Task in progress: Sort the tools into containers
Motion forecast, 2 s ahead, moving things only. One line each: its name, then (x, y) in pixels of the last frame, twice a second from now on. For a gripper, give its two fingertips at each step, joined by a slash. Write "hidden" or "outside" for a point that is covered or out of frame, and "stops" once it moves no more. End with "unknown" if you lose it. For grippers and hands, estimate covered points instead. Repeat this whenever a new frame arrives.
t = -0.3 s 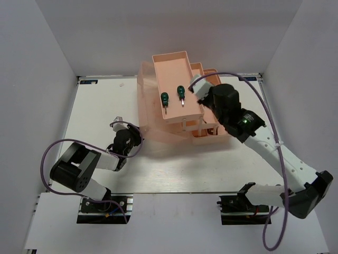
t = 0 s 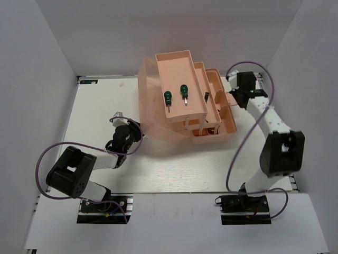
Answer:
pink toolbox with translucent lid: (184, 102) (194, 96) (199, 94) (205, 97) (210, 99)
green-handled stubby screwdriver: (168, 100) (185, 100) (196, 101) (201, 104) (203, 106)
green-handled stubby screwdriver: (184, 93) (201, 94) (214, 95) (221, 99) (223, 102)
robot's left gripper: (145, 128)/(148, 125) (154, 103)/(158, 101) (173, 91)/(178, 90) (175, 86)/(182, 87) (141, 100)/(157, 102)
robot's right gripper: (246, 102)/(246, 102) (230, 117)/(230, 117) (230, 118)/(230, 118) (230, 119)/(230, 119) (242, 121)/(259, 121)

